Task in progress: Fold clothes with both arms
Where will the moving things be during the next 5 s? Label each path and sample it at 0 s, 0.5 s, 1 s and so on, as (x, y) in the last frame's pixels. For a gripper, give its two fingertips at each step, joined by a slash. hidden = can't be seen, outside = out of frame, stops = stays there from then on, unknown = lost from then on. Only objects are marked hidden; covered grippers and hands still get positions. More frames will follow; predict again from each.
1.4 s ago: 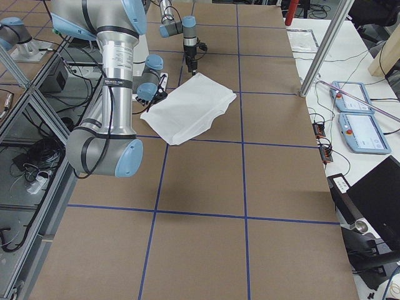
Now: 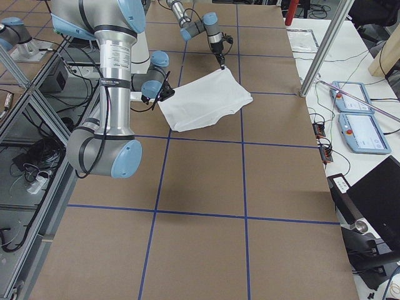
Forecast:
white cloth garment: (205, 101) (215, 99) (225, 96) stops
robot's left gripper: (227, 70)/(227, 70) (258, 73)/(258, 73) (258, 69)/(261, 70) (246, 60)/(248, 60) stops
robot's right gripper: (161, 97)/(148, 104) (173, 91)/(161, 99) (187, 92)/(175, 100) (186, 95)/(179, 104) (184, 99)/(183, 107) (186, 103)/(186, 110) (191, 105)/(192, 112) (197, 108)/(199, 115) (198, 112)/(199, 119) (198, 98)/(192, 106) (198, 92)/(186, 100)

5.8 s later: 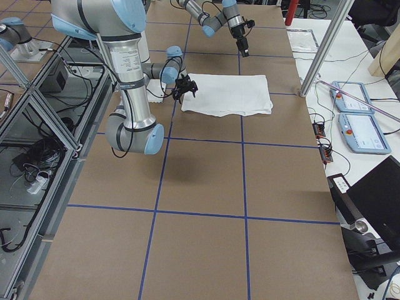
robot's left gripper: (244, 58)/(247, 57) (244, 58)/(247, 57) (244, 58)/(247, 57) (244, 58)/(247, 57) (244, 58)/(247, 57) (244, 58)/(246, 57) (228, 59)/(231, 59) (196, 68)/(199, 70) (184, 73)/(187, 75) (183, 74)/(186, 77) (185, 76)/(186, 77)
robot's right gripper: (194, 99)/(181, 104) (193, 102)/(181, 107) (193, 105)/(182, 110) (192, 107)/(183, 110) (191, 106)/(186, 109) (190, 106)/(189, 107) (189, 104)/(187, 104) stops

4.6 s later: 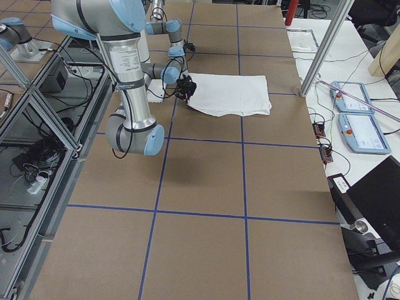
white cloth garment: (227, 95) (227, 95) (227, 95) (225, 94) (218, 94) (212, 94) (216, 93) (220, 93) (222, 94) stops
robot's left gripper: (184, 75)/(186, 77) (186, 76)/(186, 76) (187, 75)/(187, 75) (184, 71)/(184, 71) (171, 60)/(171, 60) (180, 50)/(180, 50) (208, 56)/(208, 56) (228, 64)/(228, 64) (242, 63)/(244, 64) (245, 52)/(248, 56) (243, 27)/(241, 32)
robot's right gripper: (188, 103)/(187, 103) (188, 103)/(187, 103) (189, 102)/(187, 103) (186, 99)/(185, 100) (175, 89)/(174, 89) (183, 81)/(182, 82) (212, 84)/(211, 84) (231, 91)/(230, 92) (248, 99)/(244, 103) (261, 119)/(255, 130) (259, 147)/(256, 163)

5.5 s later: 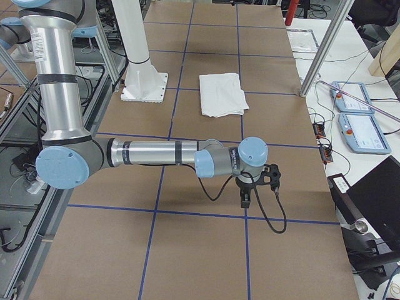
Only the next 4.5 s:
robot's left gripper: (239, 0)/(233, 6) outside outside outside outside outside outside outside outside outside
robot's right gripper: (243, 181)/(244, 203) (234, 192)/(235, 215) (232, 192)/(233, 215) (228, 192)/(229, 214) (226, 189)/(227, 211) (227, 185)/(228, 207) (228, 184)/(229, 206) (230, 180)/(232, 202) (228, 183)/(231, 203) (227, 179)/(229, 200)

